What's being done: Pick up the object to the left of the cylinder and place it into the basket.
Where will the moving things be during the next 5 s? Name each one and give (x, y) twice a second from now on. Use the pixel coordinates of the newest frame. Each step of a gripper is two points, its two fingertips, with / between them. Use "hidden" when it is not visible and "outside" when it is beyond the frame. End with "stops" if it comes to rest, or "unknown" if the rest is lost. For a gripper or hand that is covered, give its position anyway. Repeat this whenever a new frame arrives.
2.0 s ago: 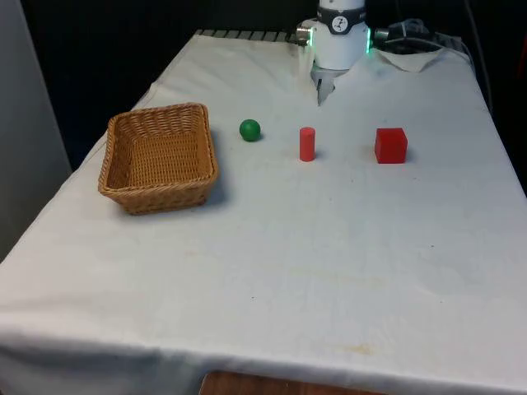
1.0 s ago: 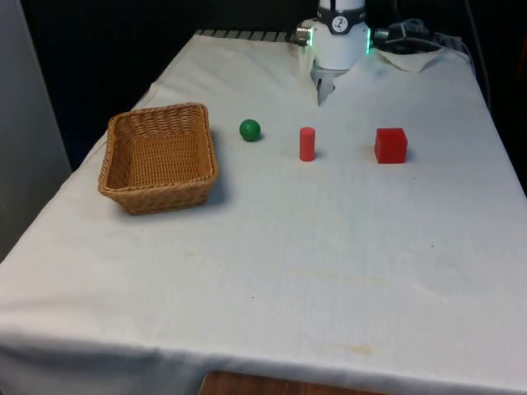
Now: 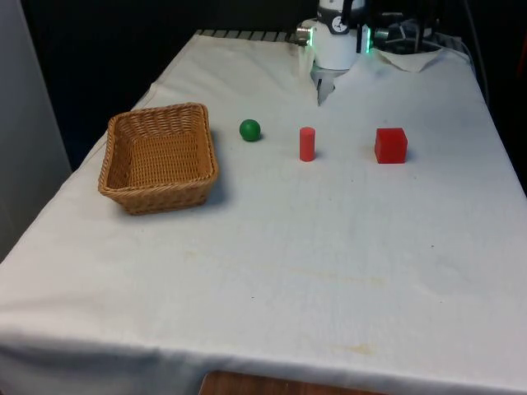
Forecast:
red cube: (391, 146) (391, 146) (391, 146) (391, 146) (391, 146) (391, 146) (391, 146) (391, 146) (391, 146) (388, 144) (372, 135)
black robot gripper: (359, 51)/(417, 50) (370, 66)/(427, 65) (381, 79)/(437, 78) (389, 94)/(443, 95) (391, 109)/(444, 110) (386, 122)/(438, 123) (373, 132)/(423, 134) (369, 141)/(415, 144) (375, 149)/(407, 151) (371, 147)/(404, 149) (355, 139)/(387, 141)

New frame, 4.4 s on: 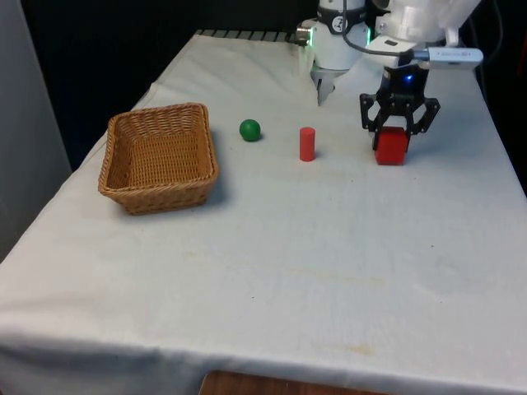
red cube: (391, 146) (375, 137) (359, 129) (350, 115) (339, 98) (313, 89) (281, 88) (250, 92) (218, 98) (190, 105) (173, 119)
black robot gripper: (375, 148)/(407, 151) (359, 140)/(391, 143) (342, 132)/(375, 135) (333, 119)/(367, 121) (322, 103)/(357, 104) (295, 94)/(330, 96) (264, 93)/(298, 96) (233, 96)/(266, 100) (202, 100)/(235, 106) (176, 107)/(207, 115) (159, 118)/(189, 127)

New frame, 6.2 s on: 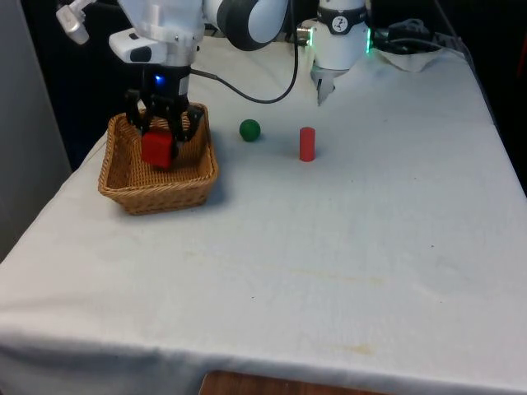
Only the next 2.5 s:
black robot gripper: (144, 146)/(175, 156) (144, 146)/(175, 156) (135, 139)/(184, 155) (130, 132)/(180, 148) (128, 117)/(180, 132) (127, 105)/(179, 119)

